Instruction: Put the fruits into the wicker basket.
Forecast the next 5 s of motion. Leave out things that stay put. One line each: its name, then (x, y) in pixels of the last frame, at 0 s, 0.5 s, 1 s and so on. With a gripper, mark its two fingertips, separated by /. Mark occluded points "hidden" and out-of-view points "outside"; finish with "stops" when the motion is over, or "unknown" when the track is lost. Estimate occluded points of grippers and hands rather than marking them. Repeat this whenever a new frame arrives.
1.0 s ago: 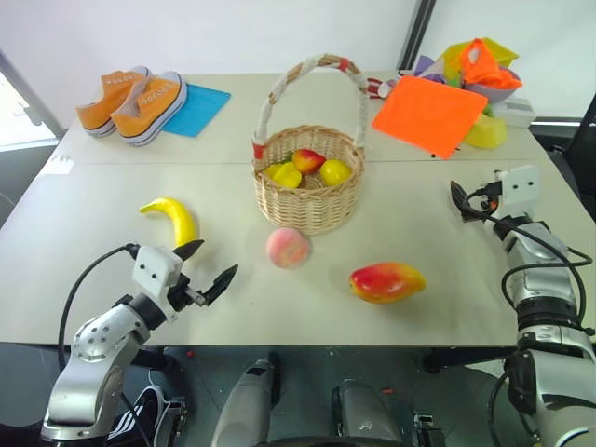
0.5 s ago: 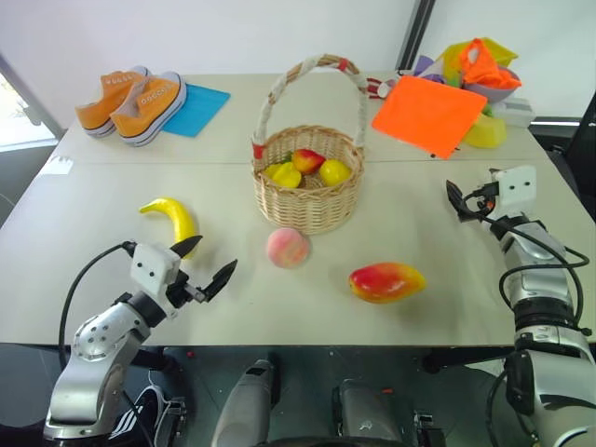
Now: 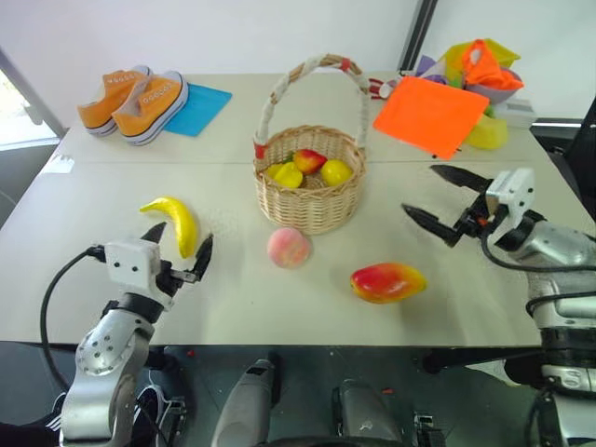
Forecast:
yellow banana: (177, 221) (177, 221) (177, 221) (175, 218) (182, 192) (308, 189) (315, 142) (316, 155) (322, 165) stops
pink peach: (290, 247) (290, 247) (290, 247) (290, 247) (290, 247) (290, 247) (290, 247) (290, 247) (290, 247) (290, 247) (317, 246)
left gripper: (167, 222)/(212, 234) (133, 216)/(181, 212) (165, 229)/(215, 229) (168, 230)/(195, 229) (166, 216)/(193, 219) (280, 212)/(304, 228) (300, 161)/(326, 167) (284, 177)/(318, 190) (255, 220)/(285, 245) (277, 228)/(310, 248) (302, 228)/(331, 252)
right gripper: (401, 204)/(429, 166) (352, 245)/(365, 193) (350, 244)/(363, 191) (351, 243)/(365, 192) (354, 239)/(368, 189) (359, 241)/(372, 193) (360, 243)/(375, 195) (363, 247)/(376, 199) (367, 254)/(376, 205) (364, 254)/(374, 204) (362, 249)/(374, 200)

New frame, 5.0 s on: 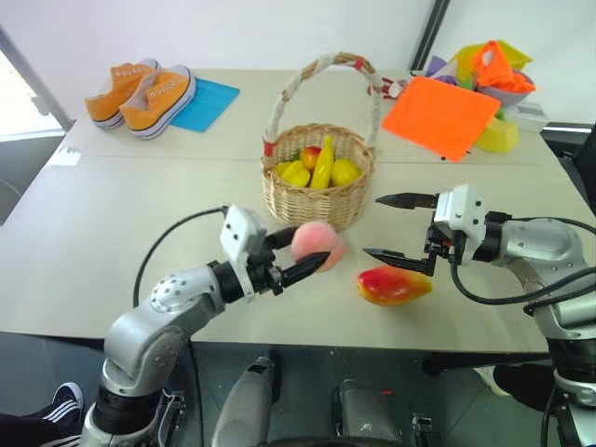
yellow banana: (322, 165) (322, 165) (322, 165) (322, 165) (322, 165) (322, 165) (319, 165) (313, 166) (344, 164) (398, 161) (508, 182)
pink peach: (317, 246) (326, 202) (333, 190) (333, 190) (333, 190) (333, 190) (333, 190) (326, 190) (354, 189) (405, 186) (502, 209)
large red-yellow mango: (390, 283) (390, 283) (390, 283) (388, 271) (386, 259) (344, 171) (318, 155) (306, 157) (335, 156) (386, 153) (492, 170)
wicker basket: (313, 158) (313, 158) (313, 158) (313, 158) (313, 158) (313, 158) (313, 158) (308, 157) (340, 155) (397, 153) (501, 172)
left gripper: (302, 228)/(331, 252) (306, 192)/(338, 221) (312, 187)/(346, 224) (291, 216)/(317, 260) (269, 244)/(289, 295) (240, 222)/(268, 261) (234, 210)/(266, 243) (234, 198)/(269, 230) (242, 191)/(279, 221) (261, 190)/(297, 220) (297, 194)/(330, 225)
right gripper: (362, 249)/(374, 200) (369, 257)/(379, 207) (377, 266)/(386, 216) (381, 269)/(386, 224) (384, 273)/(387, 232) (339, 193)/(354, 154) (315, 161)/(338, 120) (349, 142)/(383, 115) (383, 140)/(410, 117) (440, 152)/(454, 127) (549, 190)/(556, 155)

